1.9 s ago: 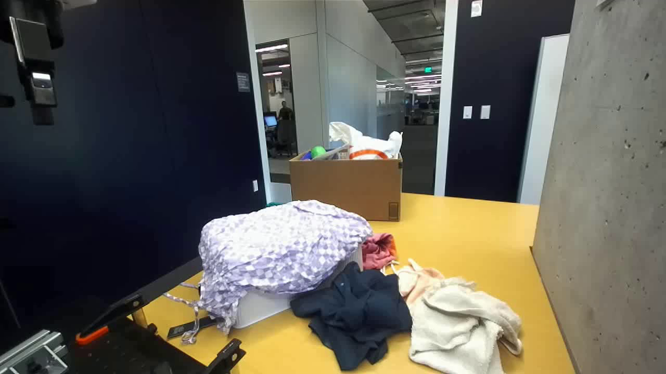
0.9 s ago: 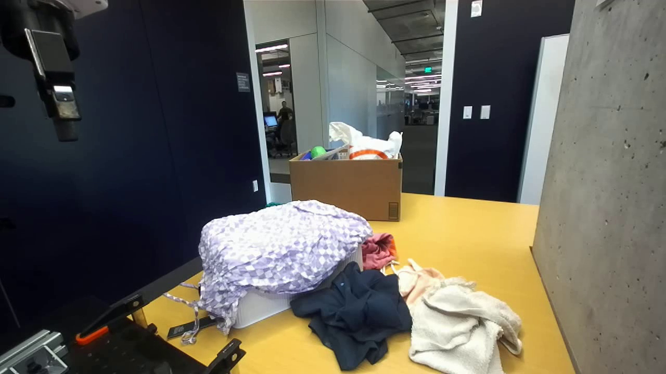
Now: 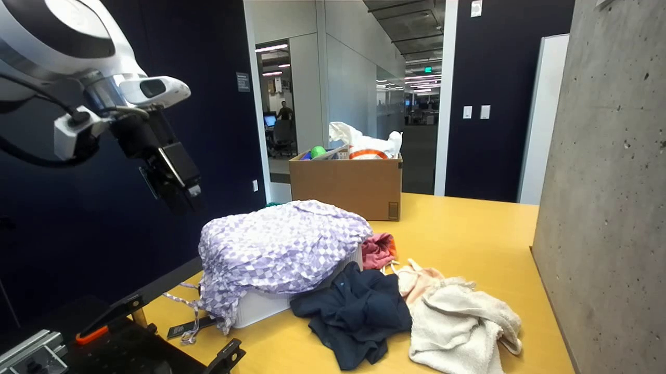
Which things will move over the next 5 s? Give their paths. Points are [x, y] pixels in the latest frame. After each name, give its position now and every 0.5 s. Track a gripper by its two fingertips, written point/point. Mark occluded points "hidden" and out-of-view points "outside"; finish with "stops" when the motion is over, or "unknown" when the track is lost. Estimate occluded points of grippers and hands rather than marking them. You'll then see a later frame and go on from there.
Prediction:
gripper: [202, 207]/[184, 212] [197, 246]/[178, 247] [215, 264]/[191, 266] [229, 275]/[203, 277] [222, 277]/[195, 281] [227, 281]/[199, 286] [239, 286]/[211, 292] [215, 298]/[197, 302] [197, 313]/[195, 313] [205, 300]/[204, 301] [222, 240]/[221, 240]

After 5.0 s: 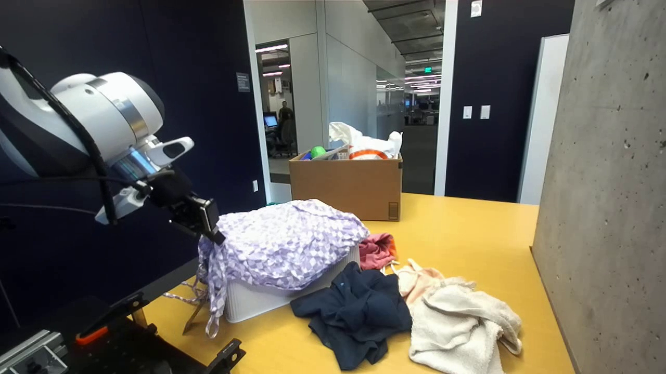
purple checkered garment: [274, 249] [281, 233] [304, 205] [361, 194] [398, 225] [359, 231] [282, 210] [257, 228] [268, 245] [270, 252] [271, 256]
gripper: [222, 240]/[221, 240] [259, 173]/[258, 173] [316, 110]/[315, 111] [391, 80]/[390, 81] [464, 25]/[462, 27] [322, 92]/[321, 93] [225, 66]/[225, 67] [239, 83]/[238, 83] [269, 140]/[268, 140] [265, 185]/[264, 185] [267, 225]/[259, 224]

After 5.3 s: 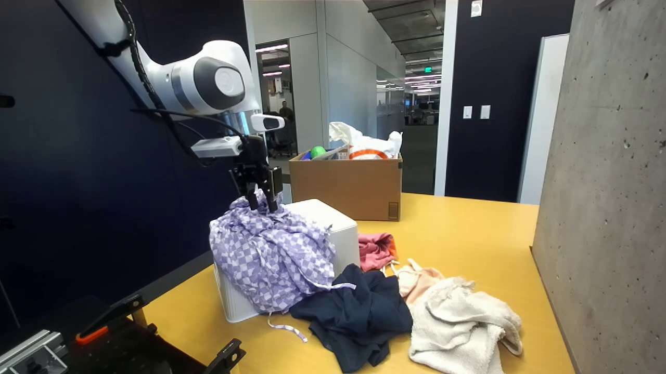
purple checkered garment: [271, 255] [271, 255] [271, 255] [271, 255] [271, 256] [272, 252] [278, 236] [274, 163] [253, 107] [273, 137] [282, 175]
gripper: [274, 211]/[257, 210] [281, 175]/[255, 174] [285, 203]/[260, 200] [272, 215]/[248, 211] [263, 222]/[249, 219] [255, 207]/[253, 207] [264, 142]/[262, 142] [257, 46]/[255, 46] [252, 13]/[250, 13] [270, 45]/[268, 46] [278, 112]/[276, 112]

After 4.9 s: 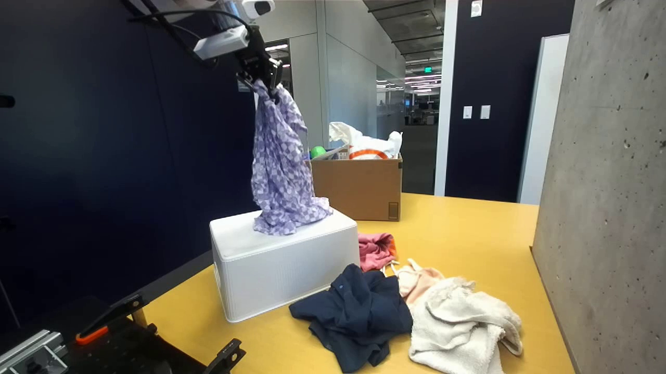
purple checkered garment: [283, 171] [281, 199] [283, 216] [282, 218] [281, 216] [281, 216] [281, 216] [281, 220] [281, 220] [289, 209] [300, 195]
gripper: [278, 103]/[276, 103] [279, 164]/[277, 164] [292, 216]/[290, 216] [285, 207]/[275, 207] [274, 178]/[250, 179] [282, 197]/[256, 196] [283, 200]/[258, 200] [285, 224]/[261, 223] [282, 229]/[265, 228] [280, 222]/[274, 222] [300, 182]/[294, 182]

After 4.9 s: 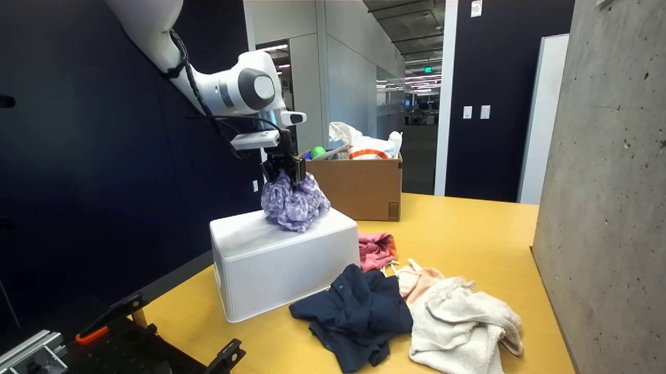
purple checkered garment: [295, 202] [315, 181] [339, 194] [371, 252] [402, 304] [422, 321] [426, 324] stops
gripper: [294, 193]/[288, 193] [311, 163]/[304, 163] [335, 168]/[327, 168] [370, 226]/[361, 222] [401, 289]/[391, 282] [423, 315]/[414, 308] [424, 319]/[408, 308] [459, 264]/[421, 244] [392, 232]/[362, 216] [353, 240]/[328, 221] [340, 277]/[317, 254]

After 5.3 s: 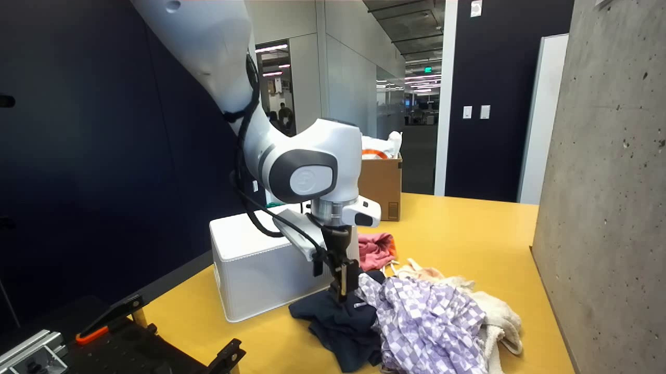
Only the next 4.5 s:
dark navy garment: [356, 315] [356, 316] [355, 317] [354, 316] [334, 289] [314, 263] [288, 208] [258, 209] [243, 225] [243, 228]
gripper: [340, 299]/[318, 275] [349, 327]/[326, 303] [352, 331]/[333, 312] [348, 322]/[340, 315] [328, 294]/[323, 288] [307, 248]/[302, 242] [285, 181]/[279, 178] [247, 193]/[242, 191] [234, 216]/[228, 213] [240, 202]/[224, 195]

